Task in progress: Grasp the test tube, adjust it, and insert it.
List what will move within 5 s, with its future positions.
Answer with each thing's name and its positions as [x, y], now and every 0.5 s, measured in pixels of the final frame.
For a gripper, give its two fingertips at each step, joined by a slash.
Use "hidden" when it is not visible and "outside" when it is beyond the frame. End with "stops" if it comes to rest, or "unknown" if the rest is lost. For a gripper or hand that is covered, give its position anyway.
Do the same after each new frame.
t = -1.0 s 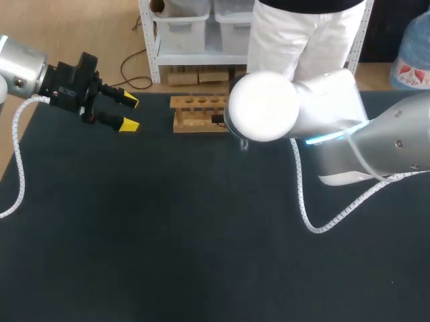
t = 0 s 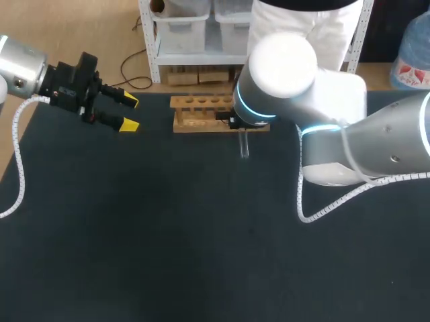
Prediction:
clear glass test tube: [241, 119] [241, 117] [246, 111] [250, 104] [254, 98] [259, 92] [250, 78] [249, 70] [251, 66] [247, 64] [245, 64]
robot's right gripper: [238, 127]/[246, 126] [237, 125]/[246, 125] [242, 119]/[250, 119] [250, 114]/[259, 114] [252, 115]/[261, 115] [253, 104]/[262, 104] [240, 90]/[250, 91] [241, 75]/[250, 77] [245, 67]/[254, 68] [242, 63]/[251, 63] [241, 60]/[250, 60]

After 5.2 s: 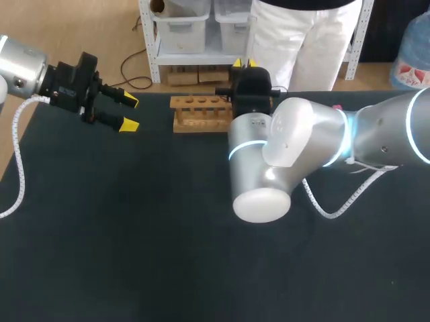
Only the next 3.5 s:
clear glass test tube: [244, 64] [243, 68] [243, 76] [241, 84] [241, 87] stops
robot's right gripper: [240, 61]/[249, 62] [240, 65]/[248, 65] [240, 76]/[248, 76] [238, 84]/[246, 85] [234, 87]/[249, 88] [229, 84]/[245, 86] [232, 82]/[248, 83] [235, 80]/[252, 83]

